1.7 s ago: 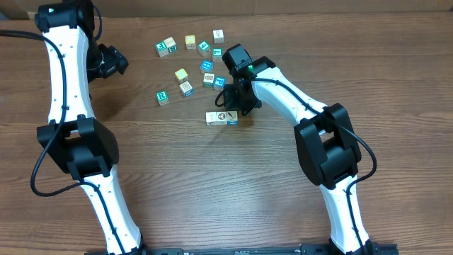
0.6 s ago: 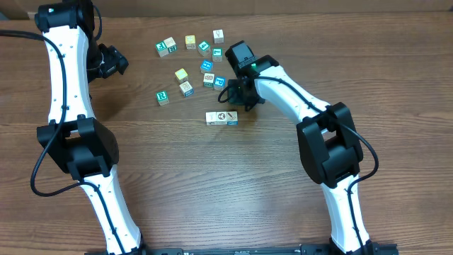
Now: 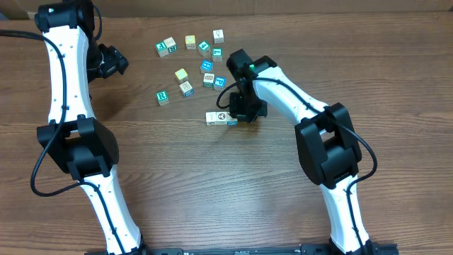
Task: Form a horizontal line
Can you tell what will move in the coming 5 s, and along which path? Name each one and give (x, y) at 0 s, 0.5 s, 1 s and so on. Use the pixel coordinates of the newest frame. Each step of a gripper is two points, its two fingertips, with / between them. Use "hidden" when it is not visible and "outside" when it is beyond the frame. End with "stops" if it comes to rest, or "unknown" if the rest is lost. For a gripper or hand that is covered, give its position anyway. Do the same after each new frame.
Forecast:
robot's right gripper: (241, 119)/(242, 119) (245, 127)/(246, 127) (238, 140)/(238, 140) (234, 131)/(234, 131) (241, 136)/(242, 136) (245, 58)/(259, 59) (215, 42)/(233, 41) (213, 53)/(230, 51) (218, 54)/(227, 54) (228, 60)/(234, 59) (233, 71)/(243, 69)

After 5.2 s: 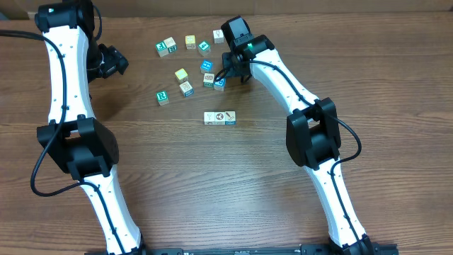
green-topped letter block: hidden hidden hidden (240, 71) (256, 86) (255, 100) (255, 103) (257, 105) (259, 107) (255, 108) (249, 110)
robot's right gripper: (230, 68)/(243, 66) (233, 67)/(243, 65) (233, 67)/(244, 65) (238, 66)/(245, 65) (258, 87)/(265, 87) (254, 98)/(261, 98) (252, 98)/(266, 99) (255, 102)/(263, 102) (259, 107)/(266, 107) (254, 110)/(261, 110) (246, 109)/(254, 109)

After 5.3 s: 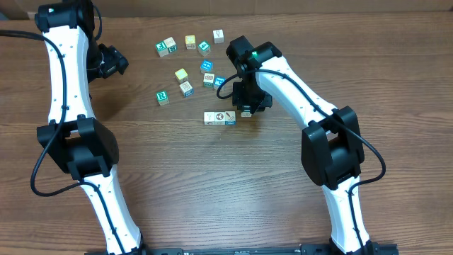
robot's right gripper: (245, 110)/(252, 110) (245, 109)/(253, 109) (245, 109)/(253, 109) (246, 114)/(254, 114) (244, 112)/(254, 112) (251, 102)/(262, 102) (261, 104)/(261, 104) (258, 110)/(258, 110) (254, 112)/(254, 112) (254, 106)/(254, 106) (253, 104)/(253, 104)

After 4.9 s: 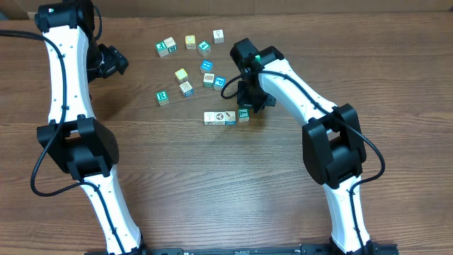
robot's right gripper: (254, 106)/(254, 106) (252, 103)/(252, 103) (253, 107)/(253, 107) (253, 111)/(253, 111) (251, 113)/(251, 113) (251, 113)/(252, 113) (246, 104)/(247, 104) (250, 109)/(251, 109) (251, 116)/(253, 116) (249, 104)/(249, 104) (247, 113)/(247, 113)

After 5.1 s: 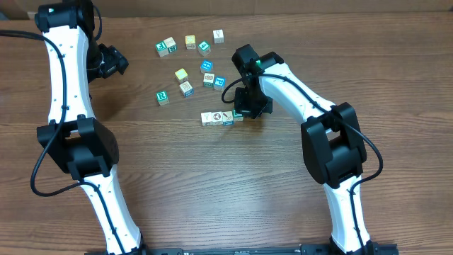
robot's right gripper: (247, 115)/(248, 115) (246, 89)/(246, 89) (239, 102)/(239, 102) (241, 107)/(241, 107) (238, 102)/(239, 102) (231, 91)/(231, 91) (234, 92)/(234, 92) (257, 109)/(257, 109) (248, 114)/(248, 114) (244, 116)/(244, 116) (252, 121)/(252, 121)

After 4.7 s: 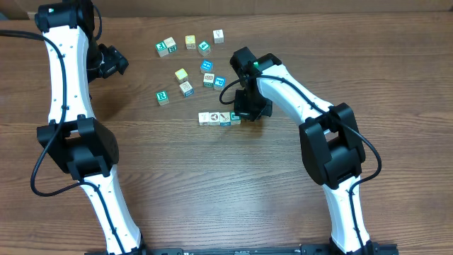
robot's right gripper: (249, 119)/(249, 119) (254, 129)/(255, 129) (239, 140)/(239, 140) (224, 145)/(224, 145) (230, 135)/(230, 135) (229, 136)/(229, 136) (227, 139)/(227, 139) (226, 136)/(226, 136) (226, 134)/(226, 134) stops

